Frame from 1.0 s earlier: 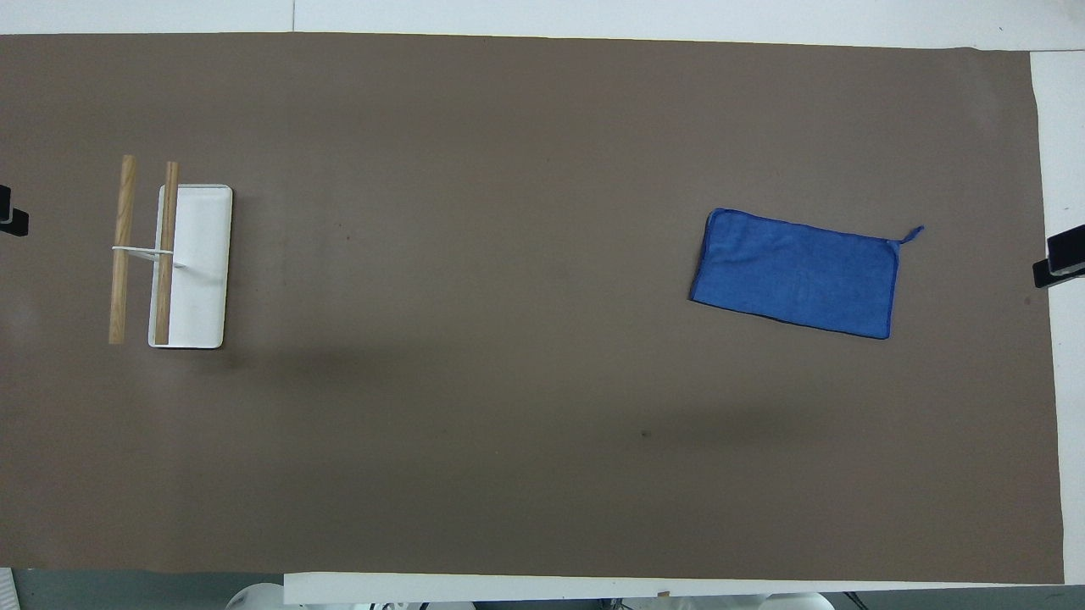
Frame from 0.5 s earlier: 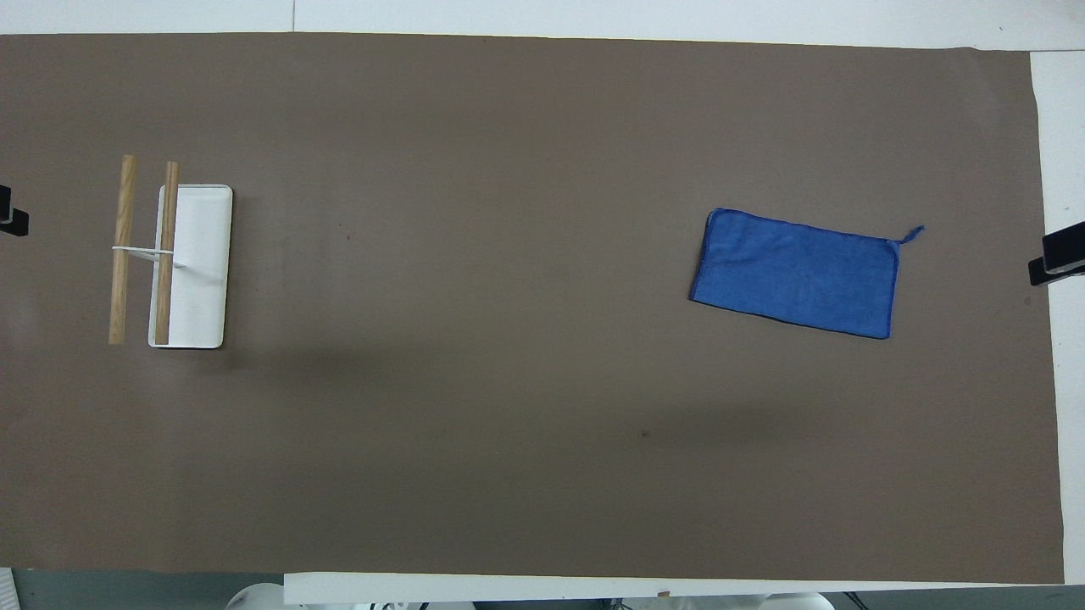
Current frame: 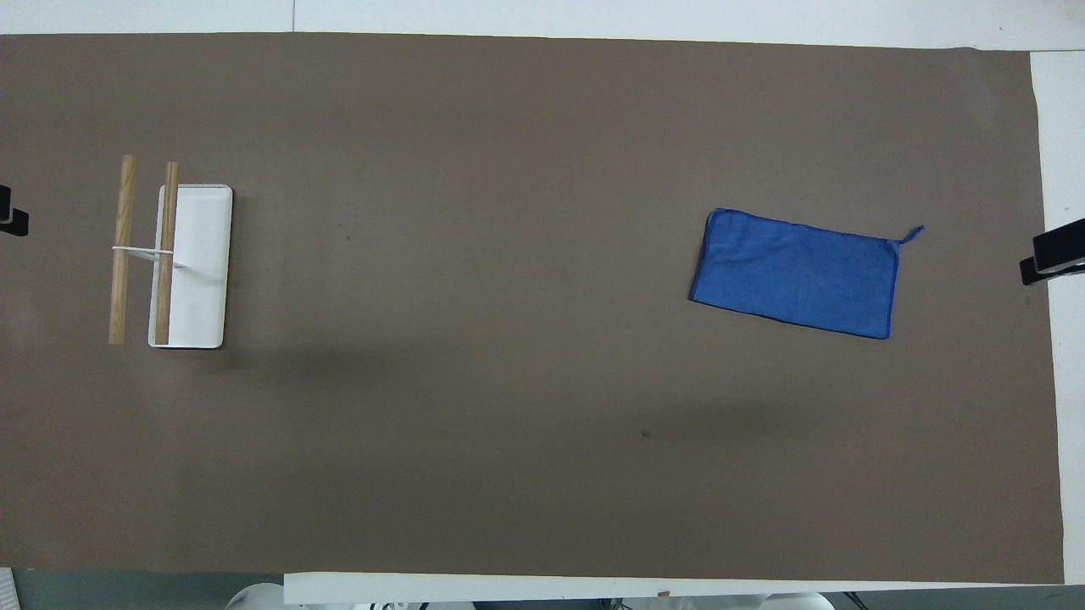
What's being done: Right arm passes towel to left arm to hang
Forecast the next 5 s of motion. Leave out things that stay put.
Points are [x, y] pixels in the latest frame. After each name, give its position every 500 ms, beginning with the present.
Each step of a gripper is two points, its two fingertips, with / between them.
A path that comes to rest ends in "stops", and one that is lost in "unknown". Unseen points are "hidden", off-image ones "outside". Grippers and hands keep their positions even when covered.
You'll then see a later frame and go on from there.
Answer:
blue towel: [797, 273] [797, 273] [797, 273] [797, 273] [797, 273] [799, 269] [751, 260] [599, 254] [447, 270] [404, 277] [397, 285]
robot's left gripper: [12, 224]/outside [12, 224]/outside [12, 224]/outside [12, 224]/outside [11, 224]/outside [10, 225]/outside [8, 222]/outside [106, 190]/[26, 229] [288, 190]/[241, 250] [374, 232]/[334, 295] [386, 235]/[355, 288]
robot's right gripper: outside/[1032, 274] [978, 235]/[895, 236] [837, 256]/[776, 257] [818, 273]/[765, 274] [817, 283]/[766, 283] [808, 283]/[786, 283] [756, 258]/[753, 258] [625, 241]/[622, 239] [468, 244]/[466, 240] [440, 251]/[439, 246] [434, 257]/[432, 252]

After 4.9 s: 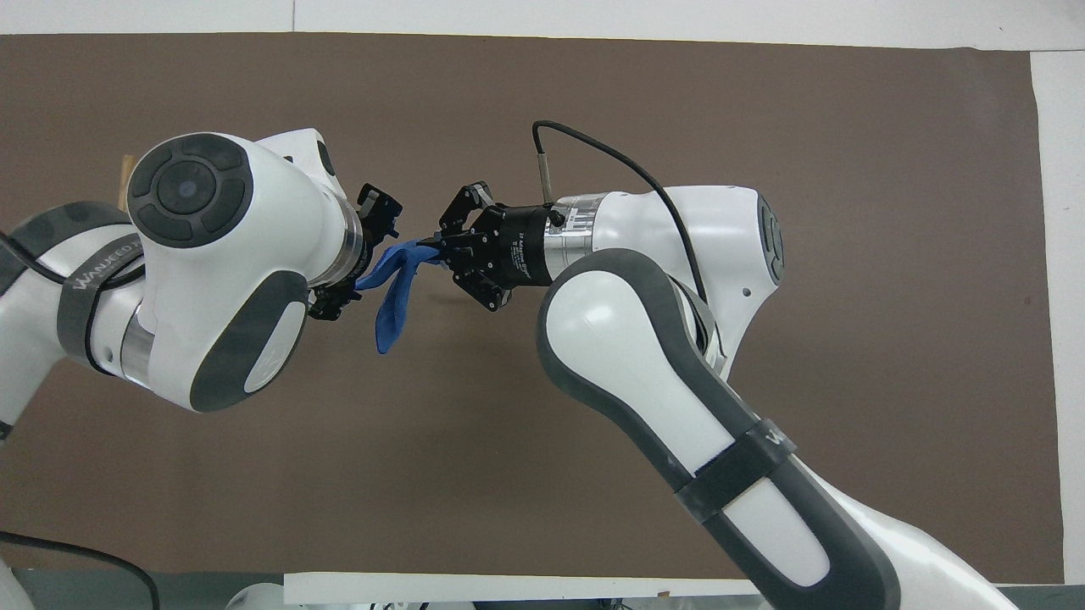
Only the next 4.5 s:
blue towel: [397, 285] [397, 288] [395, 285] [341, 260] [226, 239] [132, 230] [134, 233] [139, 242] [152, 246] [161, 247]
robot's left gripper: [385, 232]/[351, 289] [380, 259]/[374, 269] [355, 255]/[355, 256] [304, 238]/[303, 239] [156, 211]/[155, 212] outside [26, 225]/[25, 226] [23, 253]/[20, 256] [18, 236]/outside [35, 243]/outside
robot's right gripper: [434, 257]/[432, 252] [430, 261]/[429, 256] [431, 264]/[428, 253] [498, 292]/[453, 246] [708, 246]/[638, 238] [983, 233]/[894, 225] outside/[1068, 244] outside/[1042, 258] outside/[1041, 263] outside/[1040, 271]

